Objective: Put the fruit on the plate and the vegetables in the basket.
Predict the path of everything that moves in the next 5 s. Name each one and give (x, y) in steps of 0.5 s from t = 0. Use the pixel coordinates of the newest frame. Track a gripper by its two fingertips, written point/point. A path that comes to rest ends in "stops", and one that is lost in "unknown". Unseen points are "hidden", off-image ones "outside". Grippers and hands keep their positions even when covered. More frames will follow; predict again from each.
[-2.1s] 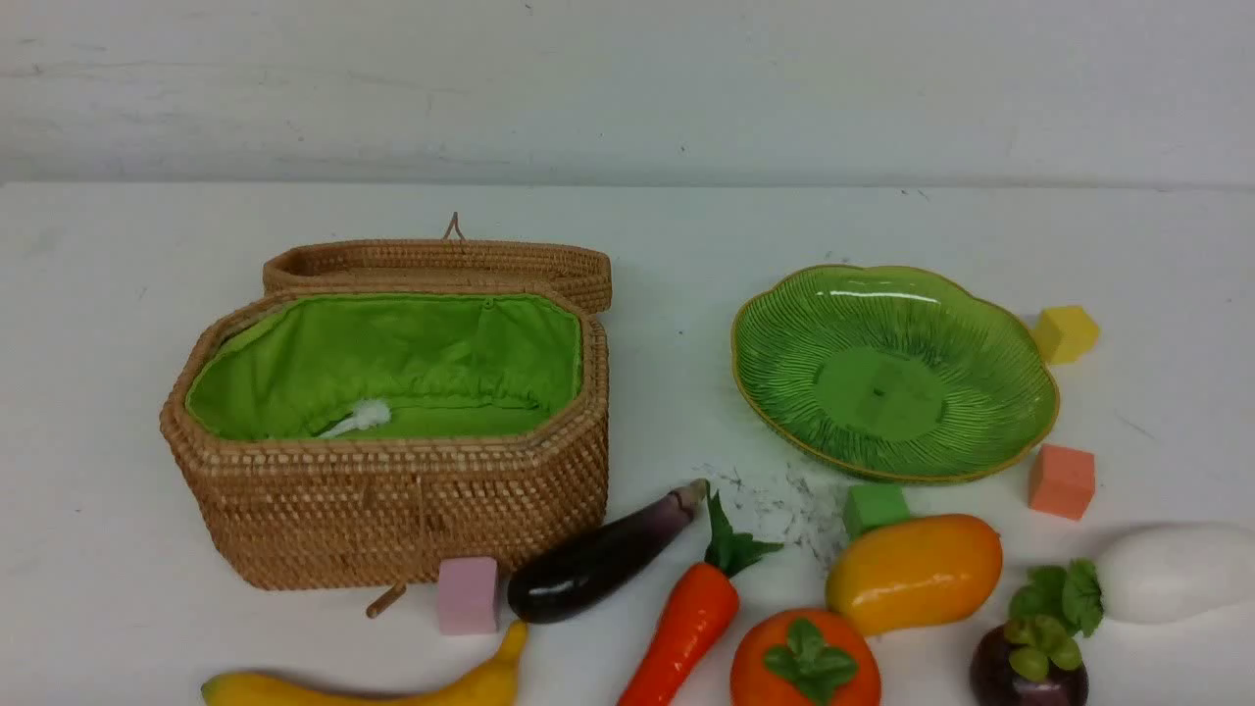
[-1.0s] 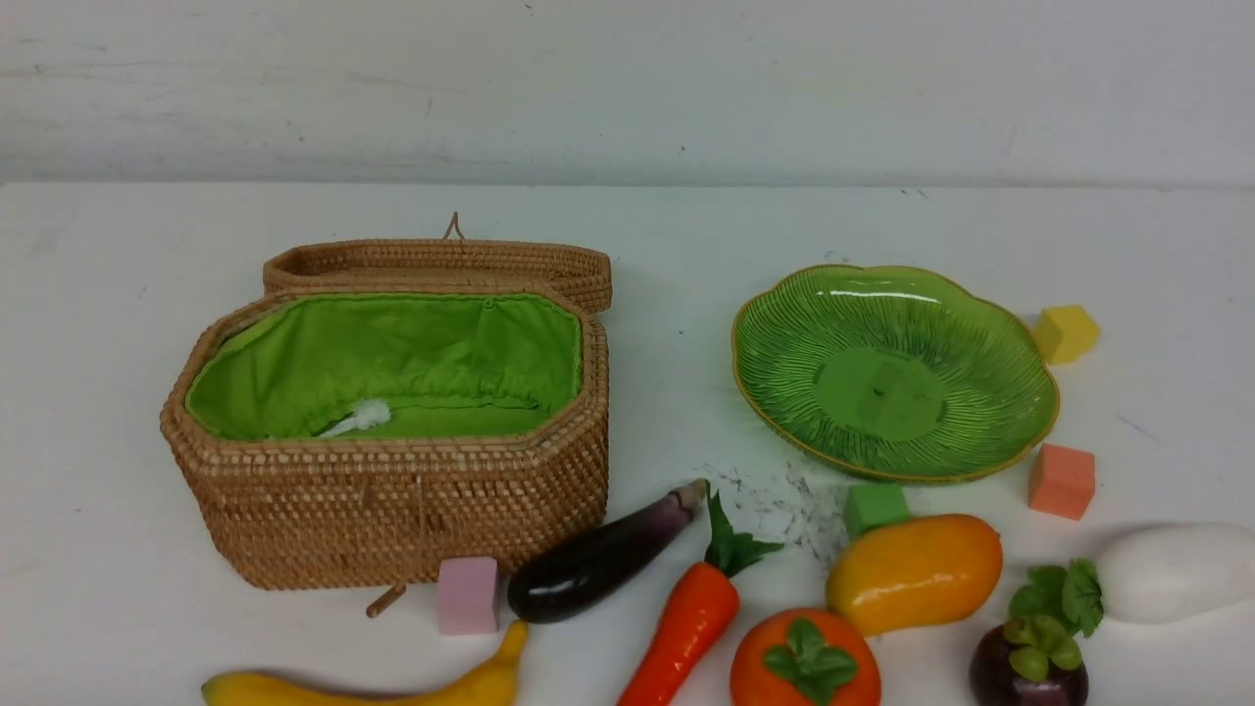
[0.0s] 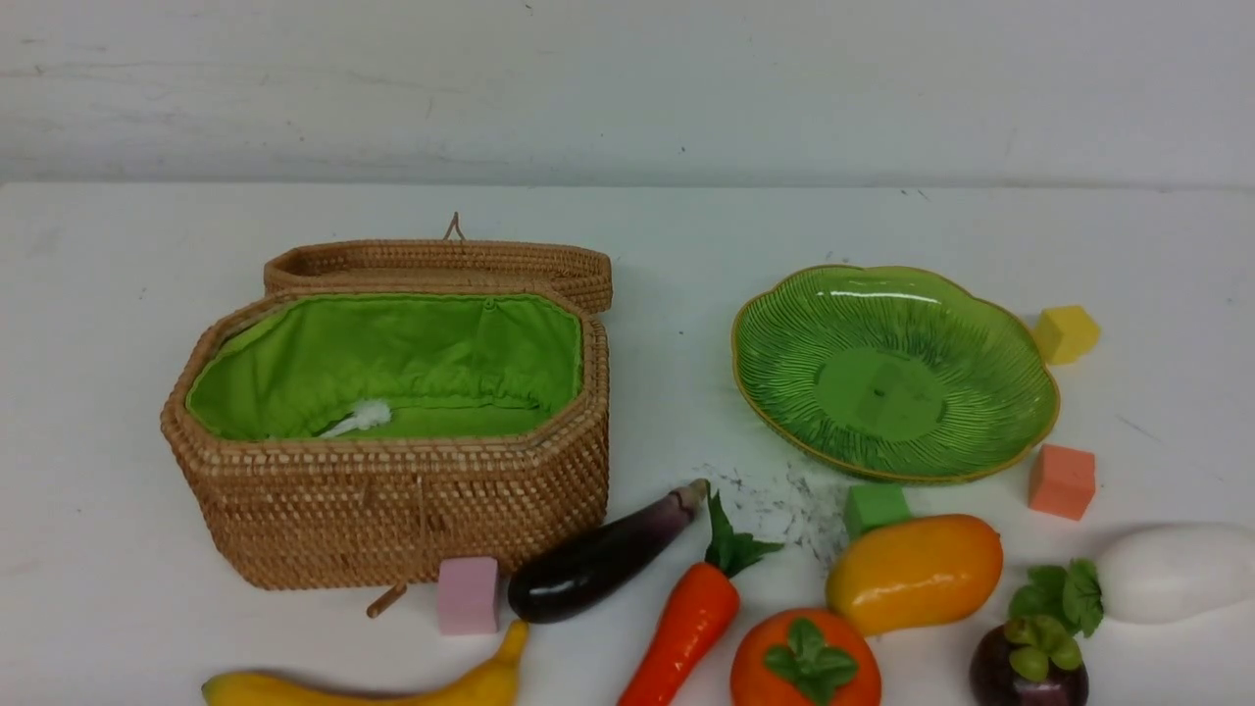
white radish with green leaves: (1167, 577) (1167, 577) (1167, 577) (1167, 577) (1167, 577) (1167, 577) (1187, 574) (1208, 571) (970, 319) (522, 182) (406, 306)
robot's right gripper: outside outside outside outside outside (1203, 453)/outside (1154, 498)/(1223, 587) (1171, 530)/(1239, 602) (928, 31)/(997, 56) (442, 184)/(505, 147) (361, 340)/(413, 277)

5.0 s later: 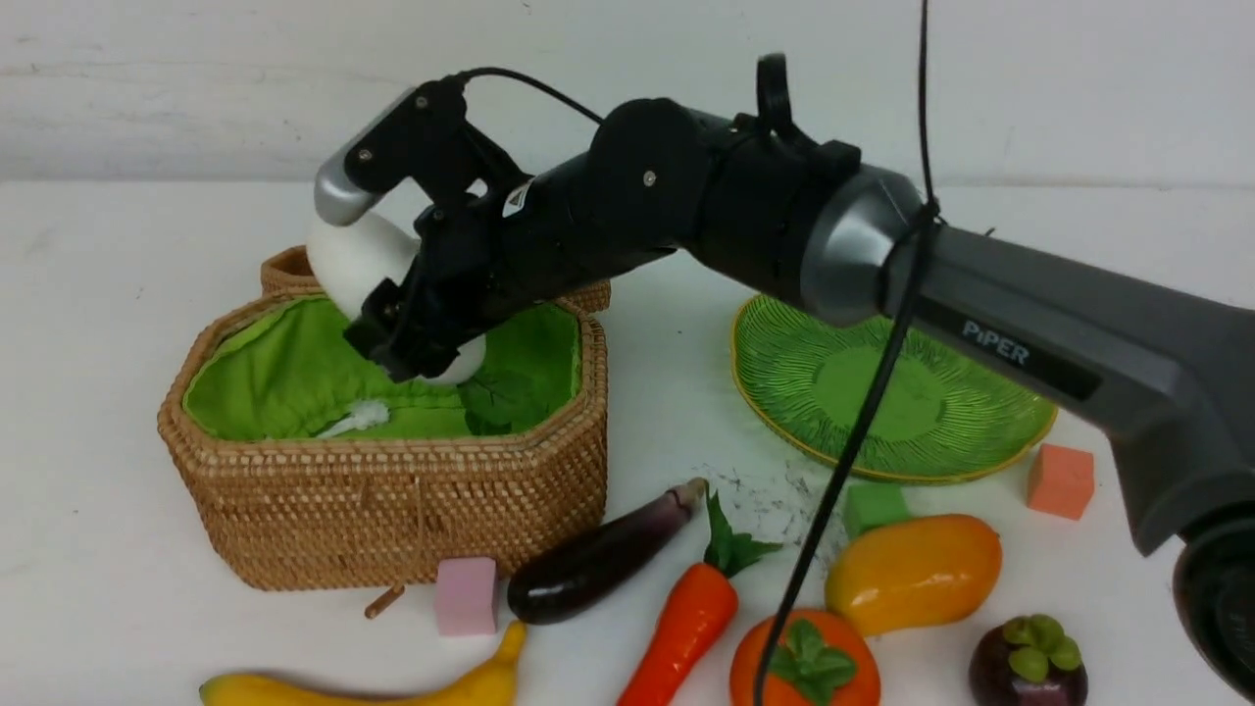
white radish with green leaves: (406, 306) (395, 429) (390, 441) stops
purple mangosteen: (1027, 669) (1027, 669) (1027, 669) (1027, 669) (1021, 646) (988, 535) (956, 424) (929, 336) stops
robot's right gripper: (361, 340)/(413, 277) (504, 275)/(569, 219) (970, 388)/(1051, 340) (999, 627)/(1089, 573) (973, 698)/(1057, 650) (1000, 628)/(1072, 580) (963, 313)/(1038, 286) (901, 346)/(967, 333) (897, 312)/(980, 305) (939, 312)/(1026, 290) (954, 620)/(927, 533)

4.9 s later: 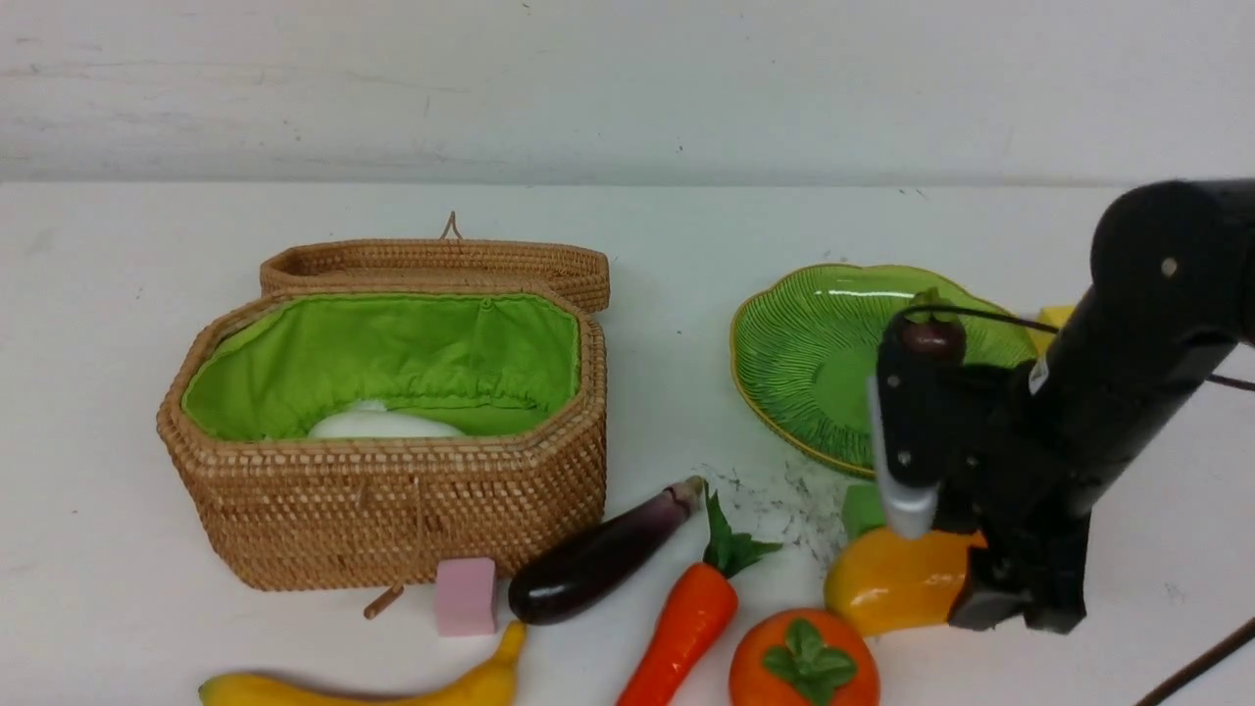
yellow-orange mango: (914, 573) (915, 578) (921, 584) (935, 594) (931, 587) (927, 548) (922, 374) (911, 244) (878, 285) (844, 326) (821, 362)
robot's right gripper: (958, 615)/(940, 529) (939, 603)/(911, 519) (946, 623)/(916, 545) (959, 583)/(959, 583) (974, 565)/(966, 496) (946, 622)/(939, 522) (974, 634)/(961, 546) (839, 284)/(913, 245) (769, 342)/(843, 343) (779, 333)/(863, 328) (773, 260)/(856, 258)

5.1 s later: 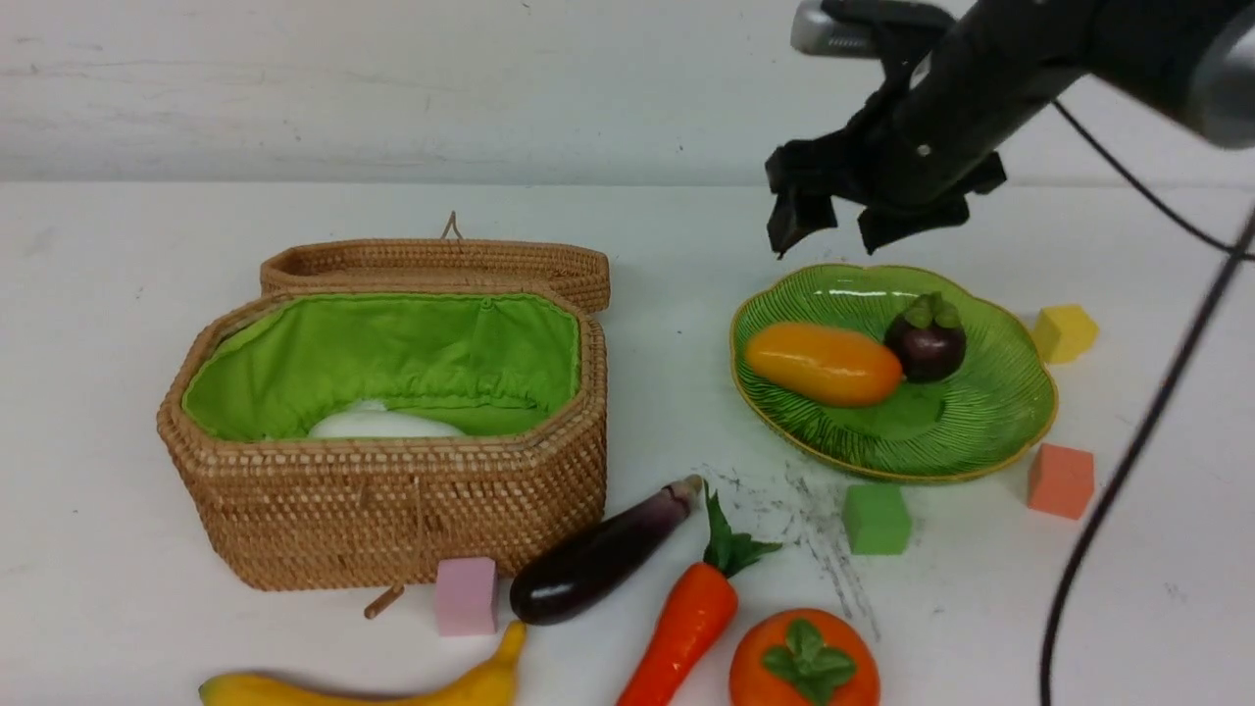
orange persimmon: (804, 673) (804, 673) (789, 669) (828, 643) (928, 425) (983, 373) (991, 374) (990, 386) hidden hidden (990, 386)
robot's right gripper: (776, 238)/(859, 235) (861, 624)/(946, 617) (790, 671)/(867, 674) (799, 691)/(863, 686) (981, 305)/(1041, 334) (977, 354)/(1036, 374) (969, 352)/(1046, 378) (885, 295)/(956, 311) (672, 543)/(768, 539) (697, 567)/(791, 553) (1241, 465)/(1241, 465)

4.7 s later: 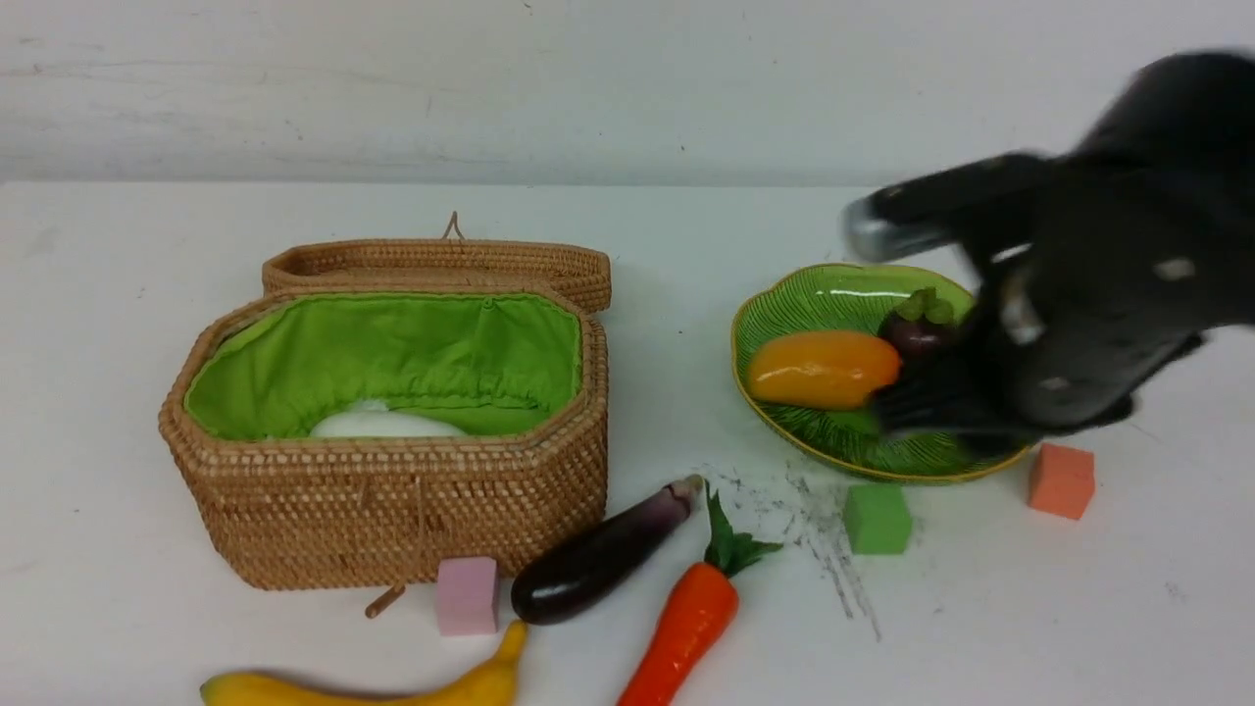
robot's right gripper: (935, 447)/(998, 426) outside outside outside outside outside outside outside stops

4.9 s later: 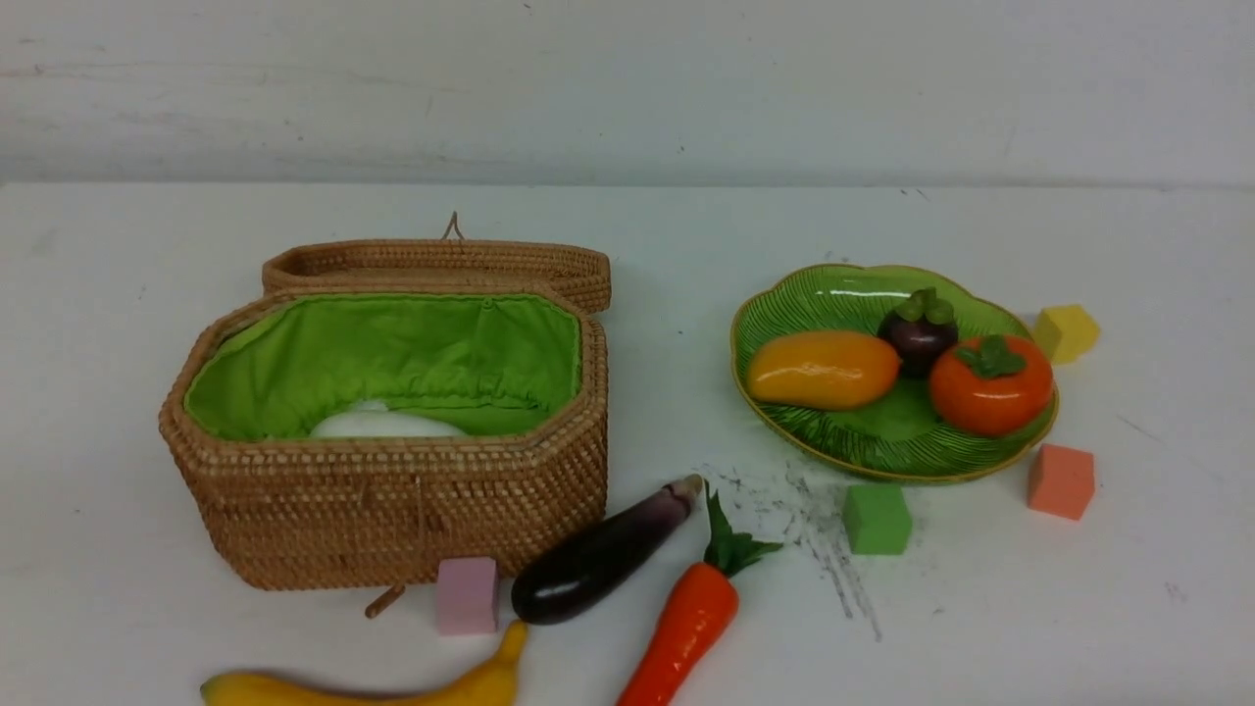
yellow banana: (369, 700) (369, 700) (369, 700) (369, 700) (375, 703) (371, 704) (398, 699) (590, 462) (839, 336) (896, 396) (894, 424)
robot's left gripper: outside (25, 527)/(79, 507) (334, 614)/(371, 622) outside (408, 694)/outside outside outside (642, 457)/(647, 517) (884, 296)/(886, 347) (969, 407)/(969, 455) (962, 414)/(971, 461)

